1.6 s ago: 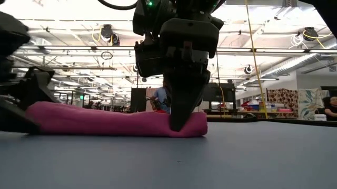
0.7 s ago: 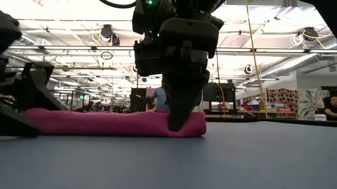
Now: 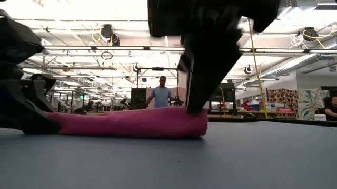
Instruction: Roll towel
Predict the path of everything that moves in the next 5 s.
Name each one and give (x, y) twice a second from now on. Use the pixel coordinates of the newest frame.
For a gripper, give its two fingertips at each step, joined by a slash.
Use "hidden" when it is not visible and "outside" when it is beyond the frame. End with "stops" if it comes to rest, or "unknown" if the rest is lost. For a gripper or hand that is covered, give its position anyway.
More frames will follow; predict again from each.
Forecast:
pink towel: (119, 124) (117, 123) (115, 122) (114, 123) (105, 123) (99, 122) (95, 120) stops
robot's left gripper: (58, 134)/(52, 138) (57, 135)/(54, 135) (53, 141)/(51, 141) (51, 143)/(49, 143) (43, 136)/(34, 137) (46, 95)/(8, 94) (50, 120)/(21, 129) (31, 135)/(27, 135) (33, 138)/(30, 138) (32, 143)/(29, 142) (31, 143)/(28, 142)
robot's right gripper: (191, 115)/(189, 116) (171, 91)/(172, 86) (166, 108)/(167, 100) (172, 131)/(171, 126) (170, 131)/(170, 131) (160, 122)/(160, 122) (159, 119)/(160, 119) (161, 117)/(162, 121) (176, 92)/(173, 92) (169, 117)/(169, 109) (171, 122)/(169, 114)

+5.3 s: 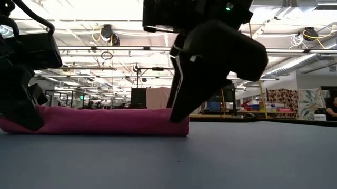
robot's left gripper: (31, 143)/(28, 142) (31, 143)/(28, 142) (31, 136)/(24, 135) (45, 93)/(21, 87) (53, 101)/(29, 106) (49, 121)/(27, 130) (41, 129)/(27, 135) (37, 136)/(23, 140) (39, 137)/(26, 142) (40, 137)/(27, 141) (42, 108)/(20, 109)
robot's right gripper: (173, 119)/(170, 109) (166, 131)/(166, 127) (164, 133)/(164, 133) (164, 121)/(164, 122) (164, 118)/(165, 119) (164, 118)/(164, 120) (161, 97)/(162, 105) (160, 101)/(161, 97) (162, 120)/(163, 114) (164, 134)/(165, 130) (163, 130)/(163, 131)

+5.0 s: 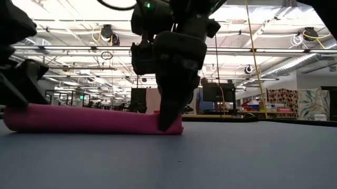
pink towel: (92, 121) (94, 119) (93, 122) (94, 121) (94, 122) (94, 123) (93, 124) (93, 122) (103, 119) stops
robot's left gripper: (42, 108)/(20, 109) (57, 90)/(39, 89) (44, 119)/(28, 122) (34, 127)/(30, 129) (31, 136)/(27, 136) (31, 137)/(27, 137) (31, 137)/(27, 138) (46, 115)/(31, 114) (67, 98)/(47, 97) (64, 112)/(45, 118) (62, 127)/(61, 127)
robot's right gripper: (163, 130)/(163, 131) (162, 124)/(162, 125) (162, 124)/(162, 125) (168, 106)/(167, 109) (161, 97)/(161, 94) (159, 116)/(158, 108) (161, 131)/(160, 127) (160, 130)/(160, 131) (161, 120)/(162, 122) (162, 117)/(163, 119) (165, 114)/(166, 119)

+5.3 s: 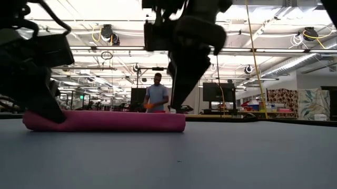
pink towel: (104, 121) (108, 122) (108, 122) (111, 121) (114, 120) (117, 119) (119, 119) (120, 120) (119, 120) (118, 121) (116, 122)
robot's left gripper: (61, 122)/(60, 121) (67, 125)/(66, 124) (66, 125)/(66, 125) (76, 104)/(69, 100) (81, 95)/(67, 96) (79, 113)/(66, 120) (80, 127)/(70, 133) (76, 131)/(69, 134) (71, 134)/(63, 137) (66, 137)/(57, 138) (68, 138)/(59, 139)
robot's right gripper: (176, 106)/(174, 108) (168, 120)/(166, 110) (169, 131)/(168, 130) (171, 125)/(171, 126) (172, 116)/(172, 117) (172, 115)/(172, 116) (174, 111)/(173, 118) (141, 83)/(139, 89) (117, 102)/(120, 105) (135, 116)/(136, 119) (142, 110)/(145, 109)

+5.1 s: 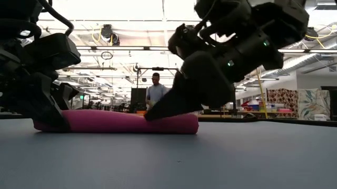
pink towel: (116, 122) (116, 122) (116, 122) (117, 122) (116, 122) (115, 123) (109, 122) (107, 122) stops
robot's left gripper: (67, 138)/(58, 139) (67, 139)/(58, 140) (66, 139)/(57, 140) (65, 139)/(56, 141) (63, 140)/(53, 142) (64, 138)/(53, 140) (70, 123)/(53, 122) (78, 97)/(61, 89) (81, 72)/(65, 61) (98, 42)/(89, 35) (101, 40)/(101, 40)
robot's right gripper: (146, 117)/(150, 114) (165, 121)/(168, 122) (160, 134)/(164, 133) (157, 107)/(159, 108) (161, 139)/(165, 135) (163, 132)/(166, 129) (159, 106)/(162, 107) (164, 119)/(166, 120) (162, 53)/(163, 62) (210, 32)/(206, 37) (256, 62)/(255, 62)

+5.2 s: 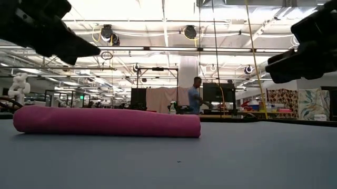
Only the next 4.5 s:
robot's left gripper: (99, 48)/(99, 48) (96, 65)/(96, 65) (88, 53)/(88, 53) (80, 30)/(80, 30) (80, 37)/(79, 37) (79, 40)/(78, 40) (81, 44)/(81, 44) stops
robot's right gripper: (265, 69)/(265, 69) (260, 75)/(260, 75) (255, 77)/(255, 77) (259, 65)/(259, 65) (267, 55)/(266, 55) (272, 54)/(272, 54) (274, 49)/(274, 49) (273, 48)/(273, 48) (274, 41)/(273, 41) (273, 32)/(273, 32)

